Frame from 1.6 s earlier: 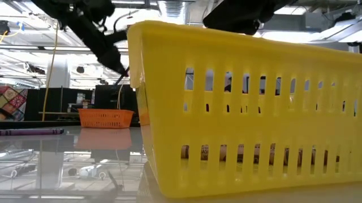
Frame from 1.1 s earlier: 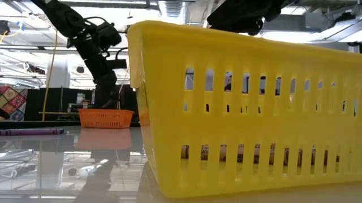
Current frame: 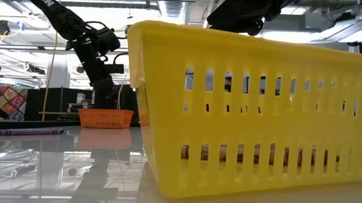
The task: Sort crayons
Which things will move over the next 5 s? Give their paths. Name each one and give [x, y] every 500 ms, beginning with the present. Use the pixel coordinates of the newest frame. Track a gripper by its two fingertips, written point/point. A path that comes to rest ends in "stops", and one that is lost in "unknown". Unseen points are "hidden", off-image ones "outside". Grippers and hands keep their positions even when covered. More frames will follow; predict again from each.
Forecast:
teal crayon: hidden hidden hidden hidden hidden hidden hidden [45, 131] [67, 112] [88, 92] hidden
left gripper: [102, 114]/[112, 113] [78, 108]/[87, 107] [54, 103]/[62, 101] [35, 102]/[41, 100] [33, 121]/[39, 119] [30, 130]/[37, 127] [30, 133]/[37, 131] [44, 132]/[49, 131] [65, 111]/[69, 110] [85, 90]/[89, 89] [126, 37]/[129, 35]
right gripper: [209, 28]/[206, 20] [209, 28]/[206, 20] [209, 28]/[206, 20] [209, 28]/[206, 20] [209, 28]/[206, 20] [209, 28]/[206, 20] [209, 28]/[206, 19] [208, 28]/[206, 19] [207, 27]/[205, 20] [205, 27]/[203, 21] [193, 12]/[192, 7]

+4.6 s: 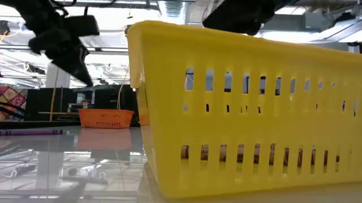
teal crayon: [92, 89] hidden hidden [125, 138] [126, 130] [129, 96] hidden hidden hidden hidden hidden
left gripper: [89, 86]/[93, 85] [132, 32]/[135, 30] [123, 78]/[129, 77] [118, 120]/[127, 118] [122, 133]/[128, 131] [127, 96]/[132, 95] outside outside outside outside outside
right gripper: [205, 27]/[203, 21] [192, 11]/[191, 5] [197, 25]/[199, 19] [197, 33]/[201, 27] [193, 33]/[196, 27] [198, 32]/[201, 26] outside outside outside outside outside

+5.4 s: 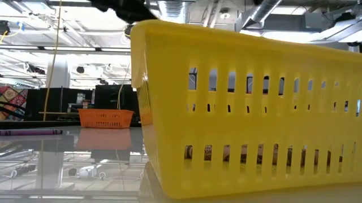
teal crayon: hidden hidden hidden hidden hidden hidden hidden hidden hidden [64, 121] [107, 91]
left gripper: [152, 24]/[159, 20] [134, 41]/[143, 38] [111, 58]/[125, 57] [84, 74]/[104, 77] [54, 96]/[68, 98] [31, 116]/[40, 116] [38, 127]/[47, 125] [43, 130]/[50, 128] [46, 132]/[52, 131] [69, 124]/[73, 123] [117, 87]/[121, 85]

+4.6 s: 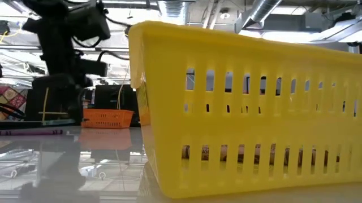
teal crayon: [64, 121] [117, 84] [171, 10] hidden hidden hidden hidden hidden hidden hidden hidden
left gripper: [75, 122]/[80, 121] [128, 78]/[131, 77] [171, 14]/[174, 10] outside outside outside outside outside outside outside [141, 27]/[149, 20]
right gripper: outside outside [238, 19]/[236, 7] outside outside outside outside outside outside [244, 18]/[248, 16] outside

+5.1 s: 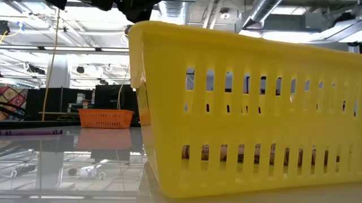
left gripper: [141, 27]/[149, 20] [143, 27]/[150, 20] [144, 28]/[151, 21] [144, 29]/[152, 23] [144, 29]/[152, 23] [140, 33]/[149, 26] [101, 61]/[111, 56] [63, 90]/[72, 85] [24, 118]/[33, 115] [23, 132]/[31, 130] [23, 135]/[30, 134]

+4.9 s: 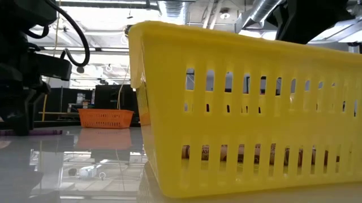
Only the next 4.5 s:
violet crayon: [31, 133] [31, 133] [58, 117] [85, 102] [113, 87] [110, 94] [110, 98] [111, 101] stops
left gripper: [23, 135]/[29, 134] [25, 135]/[30, 134] [53, 120]/[57, 119] [80, 105]/[84, 104] [108, 90]/[111, 89] [106, 96]/[110, 94] [105, 100]/[109, 99] [105, 103]/[109, 102] stops
right gripper: [281, 61]/[275, 58] [280, 61]/[274, 58] [279, 61]/[273, 58] [278, 61]/[272, 58] [277, 61]/[271, 58] [271, 60]/[265, 57] [265, 60]/[260, 56] [263, 59]/[258, 56] stops

